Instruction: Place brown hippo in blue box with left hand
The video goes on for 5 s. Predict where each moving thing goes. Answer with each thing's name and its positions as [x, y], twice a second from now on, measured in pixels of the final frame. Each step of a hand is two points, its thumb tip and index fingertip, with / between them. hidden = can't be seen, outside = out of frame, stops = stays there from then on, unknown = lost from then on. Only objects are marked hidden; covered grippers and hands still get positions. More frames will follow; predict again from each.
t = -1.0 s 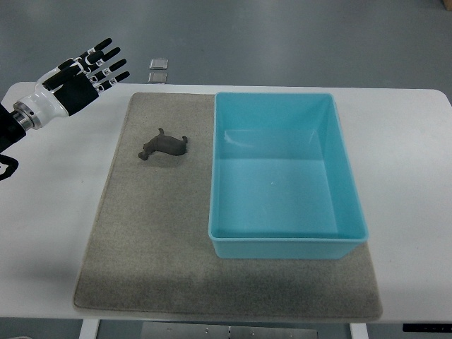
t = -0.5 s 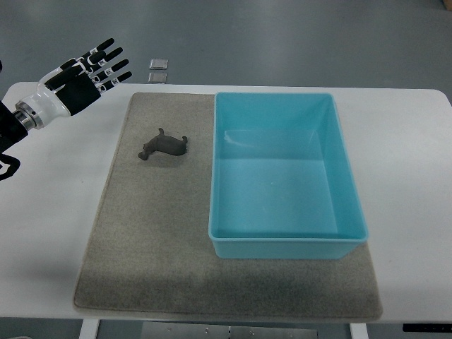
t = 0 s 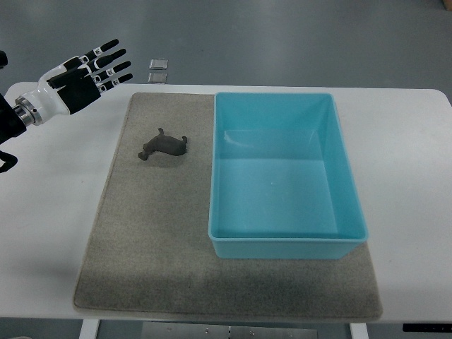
brown toy hippo: [165, 145] [165, 145] [165, 145] [165, 145] [165, 145] [165, 145] [164, 141] [160, 122] [170, 104] [235, 101] [281, 122]
left robot hand: [112, 57]/[117, 41] [130, 80]/[128, 47] [139, 108]/[149, 62] [149, 137]/[171, 86] [155, 159]/[184, 112] [157, 159]/[182, 125] [163, 147]/[179, 133] [160, 128]/[174, 113] [170, 112]/[184, 96] [231, 110]/[251, 92] [272, 122]/[291, 105]

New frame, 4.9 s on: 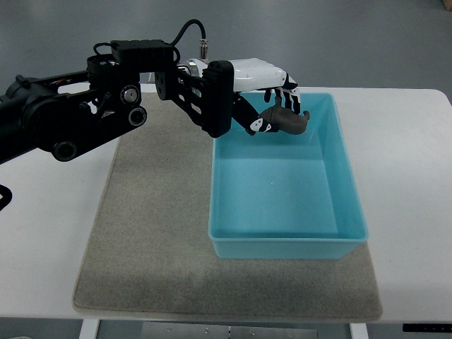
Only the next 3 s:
brown toy hippo: [281, 119] [279, 136] [278, 152] [276, 169] stops
left robot hand: [277, 129]/[298, 112] [250, 95]/[263, 75] [222, 62]/[228, 37] [195, 29]/[193, 0] [137, 16]/[144, 0] [117, 26]/[126, 13] [107, 30]/[116, 17]

